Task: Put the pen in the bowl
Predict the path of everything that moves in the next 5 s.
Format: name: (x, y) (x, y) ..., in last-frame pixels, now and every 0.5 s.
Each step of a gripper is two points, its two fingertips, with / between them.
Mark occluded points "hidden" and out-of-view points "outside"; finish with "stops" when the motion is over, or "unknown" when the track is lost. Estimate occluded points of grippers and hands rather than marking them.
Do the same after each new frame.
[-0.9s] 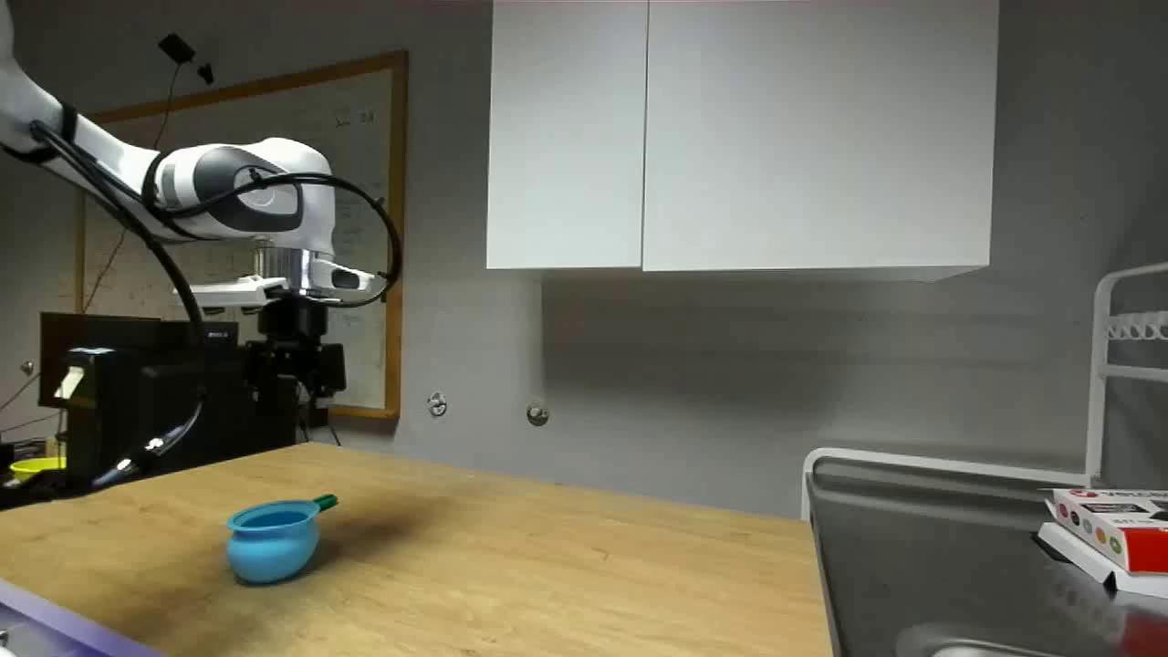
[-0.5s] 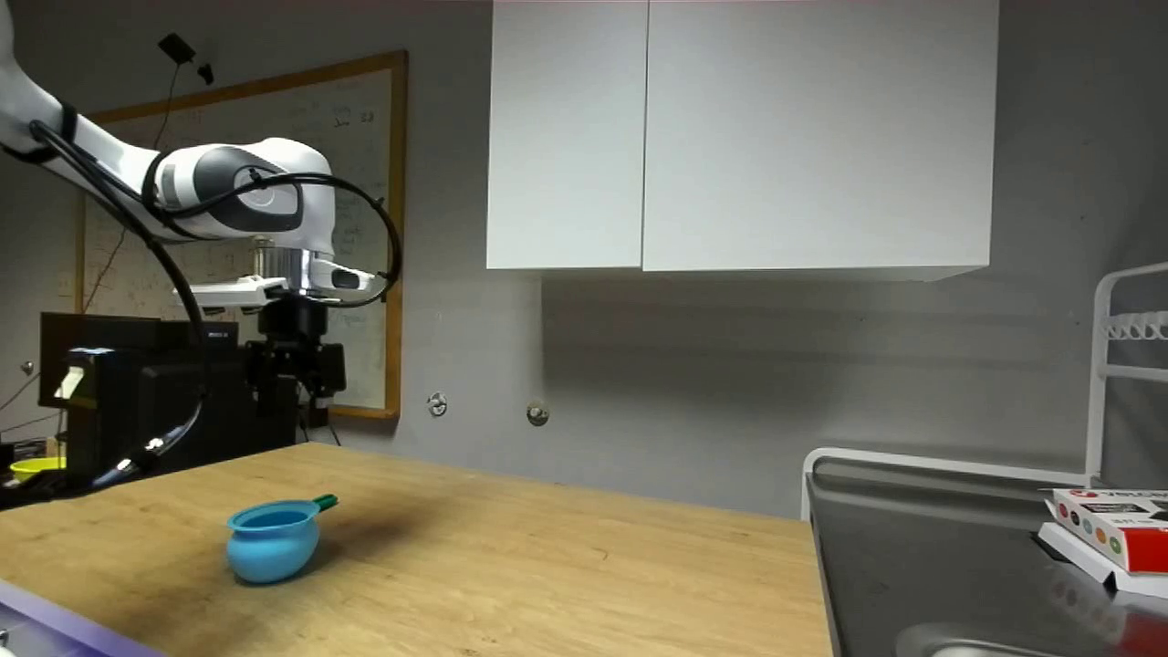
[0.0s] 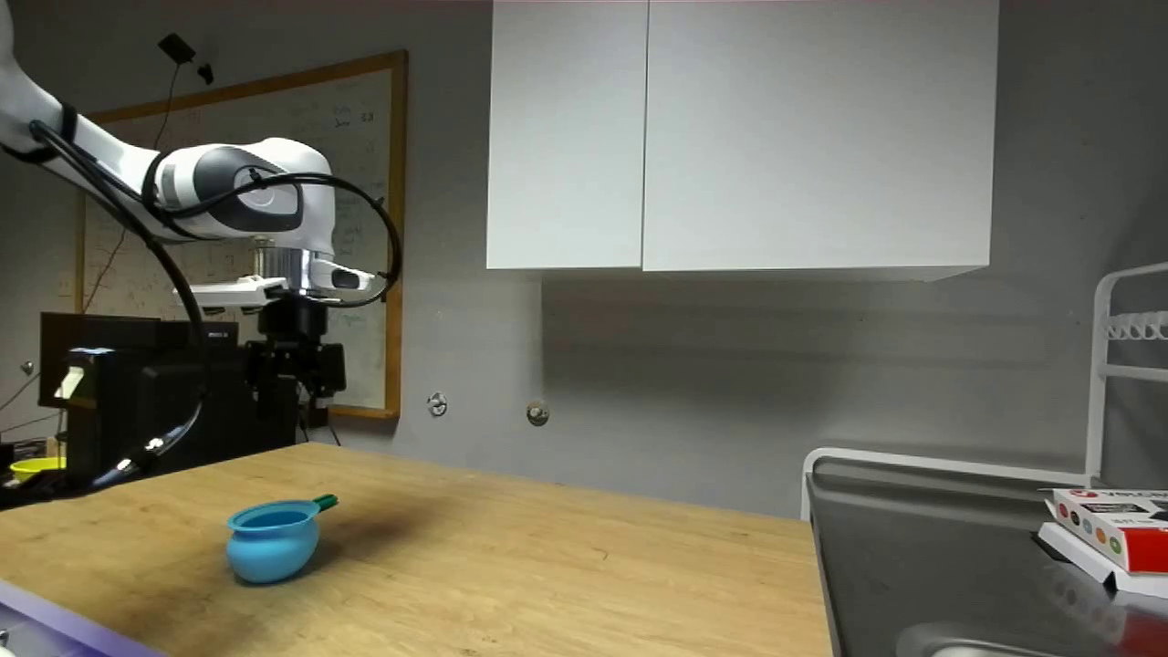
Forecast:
gripper: (316, 429)/(268, 423) (319, 427)/(270, 421) (307, 422)/(254, 422) (309, 421)/(255, 425) (324, 438)/(276, 435) (317, 469)/(272, 465) (326, 485)/(281, 481) (339, 505)/(296, 500) (339, 521)/(296, 516) (332, 521)/(309, 519) (326, 503)/(316, 503)

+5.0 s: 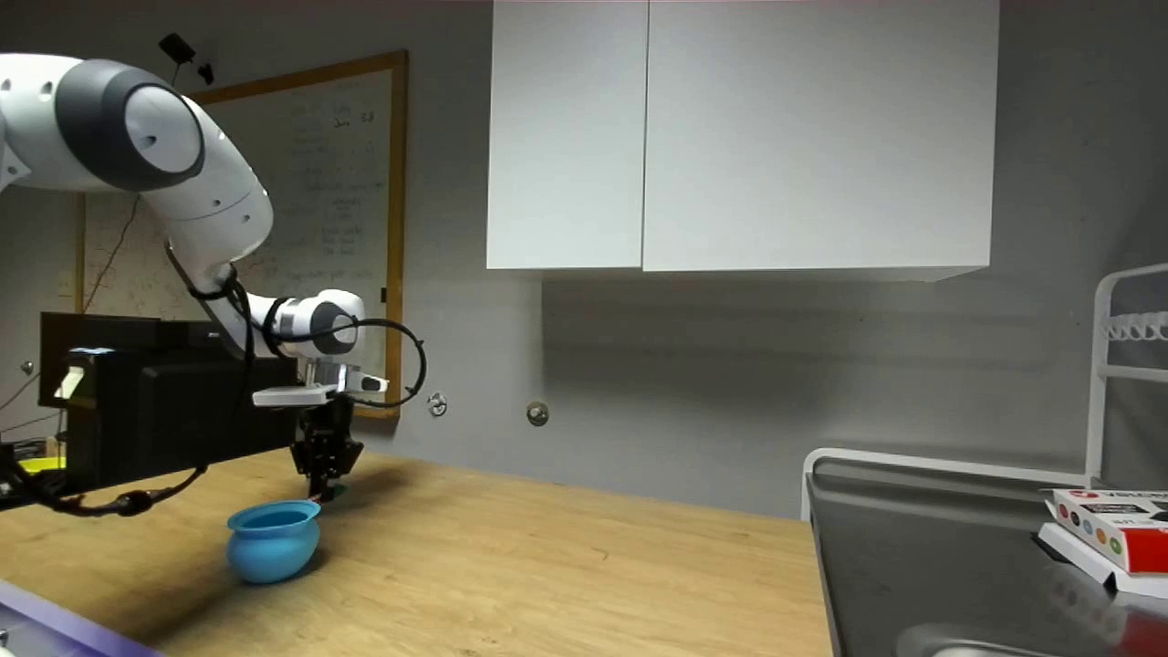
red pen with green cap: (314, 500) (328, 459) (328, 426) (308, 433) (310, 449) (314, 464) (312, 478) (302, 492) (288, 504) (292, 511) (296, 519)
gripper: (326, 503)/(316, 503) (344, 454)/(336, 454) (345, 423)/(340, 422) (305, 429)/(306, 428) (305, 451)/(308, 448) (325, 462)/(330, 460) (321, 474)/(327, 472) (311, 489)/(318, 487) (293, 503)/(300, 502) (269, 502)/(285, 501) (258, 476)/(288, 479)

